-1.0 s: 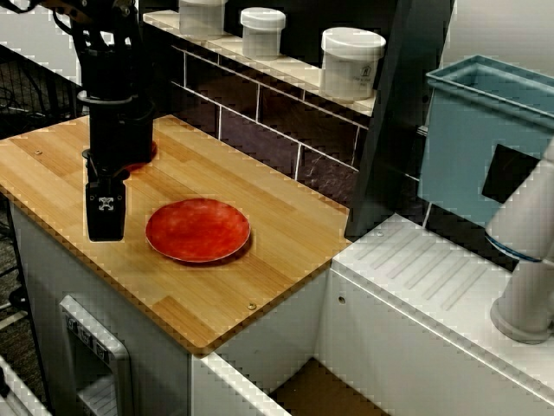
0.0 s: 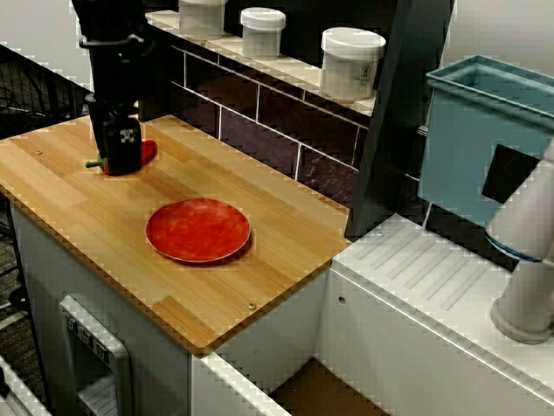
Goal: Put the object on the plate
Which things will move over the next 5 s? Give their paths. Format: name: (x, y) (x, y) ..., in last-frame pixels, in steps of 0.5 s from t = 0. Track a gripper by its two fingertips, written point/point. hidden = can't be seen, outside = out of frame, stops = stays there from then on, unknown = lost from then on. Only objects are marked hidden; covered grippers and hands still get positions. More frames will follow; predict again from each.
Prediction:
red chili pepper: (126, 158) (126, 158) (126, 158) (126, 158) (126, 158) (130, 158) (149, 155) (168, 151) (175, 174) (180, 204) (184, 224)
black robot gripper: (126, 172)/(107, 156) (126, 147)/(98, 129) (121, 115)/(93, 100) (133, 143)/(102, 126) (145, 165)/(113, 146) (146, 172)/(121, 155) (165, 169)/(140, 152) (184, 166)/(159, 148) (191, 190)/(167, 171) (195, 221)/(172, 200) (197, 241)/(173, 218)

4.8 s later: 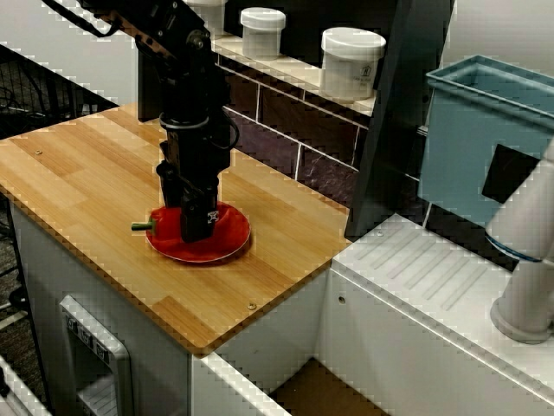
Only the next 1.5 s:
black robot gripper: (197, 239)/(176, 218) (195, 244)/(169, 218) (193, 228)/(166, 205) (191, 205)/(164, 185)

